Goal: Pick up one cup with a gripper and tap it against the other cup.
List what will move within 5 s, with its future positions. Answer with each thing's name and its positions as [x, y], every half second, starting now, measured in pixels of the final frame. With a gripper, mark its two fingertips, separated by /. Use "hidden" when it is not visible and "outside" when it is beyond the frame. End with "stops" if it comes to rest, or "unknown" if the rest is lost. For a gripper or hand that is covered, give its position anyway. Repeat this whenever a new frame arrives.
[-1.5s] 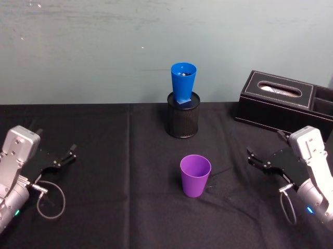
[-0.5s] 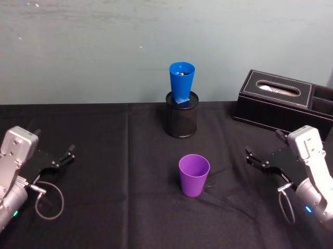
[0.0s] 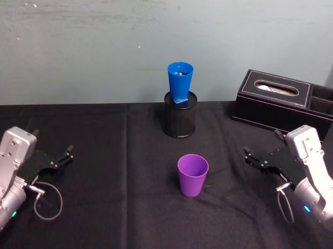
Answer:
robot's right gripper: [249, 147]/[277, 131] [249, 147]/[277, 131] [249, 147]/[277, 131] [248, 150]/[276, 133] [239, 184]/[261, 159] [221, 200]/[239, 174] [204, 193]/[223, 169] [193, 190]/[211, 165] [189, 184]/[208, 161] [182, 181]/[201, 159] [179, 179]/[199, 157]

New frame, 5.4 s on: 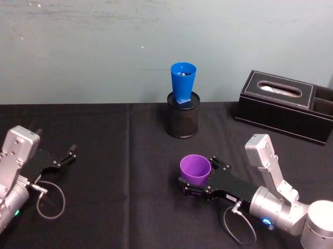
robot's right gripper: [179, 179]/[199, 157] [179, 179]/[199, 157] [179, 179]/[199, 157] [179, 179]/[199, 157] [179, 179]/[199, 157] [179, 179]/[199, 157] [179, 179]/[199, 157] [179, 179]/[199, 157] [181, 176]/[196, 159] [182, 175]/[196, 160] [185, 172]/[199, 157]

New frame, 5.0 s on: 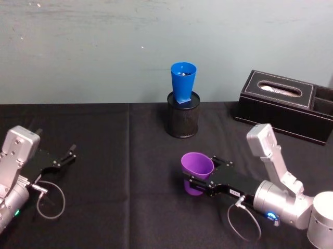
purple plastic cup: [197, 173] [195, 158] [193, 150] [191, 142] [191, 142] [191, 142] [191, 142] [190, 142] [189, 142] [188, 139] [186, 110]
robot's right gripper: [185, 172]/[199, 157] [182, 157]/[197, 142] [179, 145]/[194, 129] [179, 141]/[194, 125] [179, 141]/[194, 125] [179, 141]/[194, 125] [179, 141]/[194, 125] [179, 141]/[194, 125] [179, 141]/[194, 125] [177, 137]/[193, 122] [176, 107]/[192, 94]

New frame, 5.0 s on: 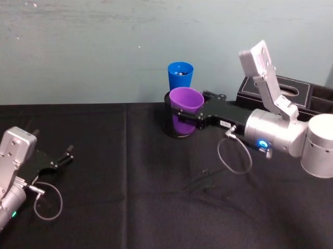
purple plastic cup: [186, 110] [185, 89] [185, 81] [186, 79] [186, 75] [185, 72] [186, 71] stops
robot's right gripper: [176, 107]/[192, 94] [175, 85]/[191, 74] [175, 77]/[192, 67] [174, 74]/[191, 63] [173, 71]/[191, 60] [173, 68]/[190, 58] [174, 66]/[192, 56] stops

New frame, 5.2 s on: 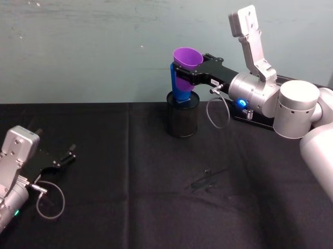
purple plastic cup: [187, 69] [186, 69] [185, 69] [184, 69] [184, 69] [184, 70] [186, 80] [191, 96] [196, 113] [198, 128] [195, 139]
robot's right gripper: [175, 64]/[192, 55] [175, 64]/[192, 55] [175, 64]/[192, 55] [175, 64]/[192, 55] [175, 64]/[192, 55] [173, 66]/[190, 56] [176, 77]/[193, 65] [178, 91]/[194, 78] [185, 108]/[200, 94] [184, 130]/[199, 114] [183, 138]/[197, 122]

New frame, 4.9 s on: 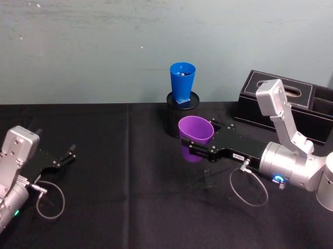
purple plastic cup: [195, 139] [195, 139] [195, 139] [195, 139] [194, 140] [192, 143] [190, 158] [189, 175] [186, 182] stops
robot's right gripper: [183, 138]/[197, 122] [182, 138]/[197, 122] [183, 138]/[197, 122] [183, 138]/[197, 122] [183, 138]/[197, 122] [181, 140]/[195, 124] [177, 161]/[190, 142] [178, 179]/[191, 161] [177, 184]/[190, 167] [177, 184]/[190, 167] [175, 188]/[193, 163]

